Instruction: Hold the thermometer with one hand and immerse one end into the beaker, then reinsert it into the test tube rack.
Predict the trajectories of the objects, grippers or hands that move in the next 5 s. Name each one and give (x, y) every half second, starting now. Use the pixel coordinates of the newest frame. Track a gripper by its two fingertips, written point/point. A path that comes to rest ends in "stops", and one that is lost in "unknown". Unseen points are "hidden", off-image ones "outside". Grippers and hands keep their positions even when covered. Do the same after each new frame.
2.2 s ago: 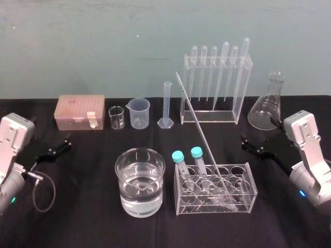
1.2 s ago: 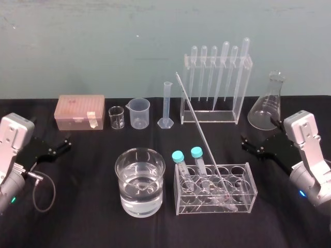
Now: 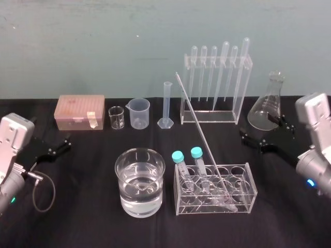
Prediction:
glass thermometer: (203, 136) (203, 136) (203, 136) (203, 136) (203, 136) (203, 136) (204, 130) (212, 118) (220, 81) (188, 55) (131, 86)
robot's right gripper: (237, 128)/(263, 114) (208, 117)/(228, 102) (173, 117)/(192, 100) (165, 116)/(184, 99) (166, 115)/(182, 100) (172, 111)/(178, 104) (176, 108)/(178, 107) (191, 84)/(192, 82) (218, 53)/(220, 51) outside (107, 54)/(109, 52)

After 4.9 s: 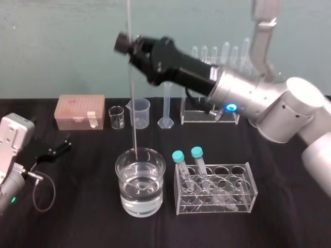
glass thermometer: (132, 76) (129, 124) (133, 133) (133, 136) (134, 137) stops
robot's right gripper: (110, 43)/(111, 42) (107, 98)/(108, 96) (111, 108)/(112, 106) (111, 108)/(112, 106) (112, 109)/(113, 107) (111, 110)/(112, 108) (111, 111)/(112, 109) stops

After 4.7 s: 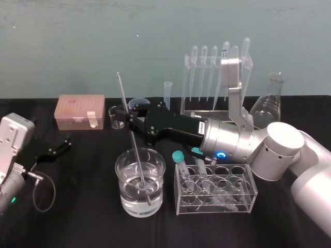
glass thermometer: (134, 139) (134, 139) (134, 139) (134, 139) (134, 139) (134, 130) (153, 70) (202, 53) (228, 85) (225, 105) (217, 124)
robot's right gripper: (111, 113)/(112, 111) (111, 113)/(112, 111) (112, 114)/(113, 111) (112, 113)/(113, 111) (111, 113)/(112, 111) (111, 112)/(112, 110) (122, 40)/(123, 38) (199, 2)/(201, 0) (216, 61)/(218, 60) (211, 76)/(212, 74) (201, 96)/(203, 95)

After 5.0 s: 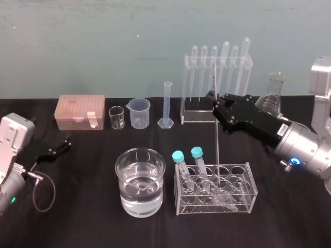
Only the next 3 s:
glass thermometer: (217, 124) (216, 126) (216, 128) (204, 134) stops
robot's right gripper: (201, 96)/(203, 95) (199, 101)/(200, 100) (195, 102)/(201, 96) (190, 106)/(205, 92) (201, 84)/(222, 68) (239, 108)/(267, 98) (239, 110)/(266, 99)

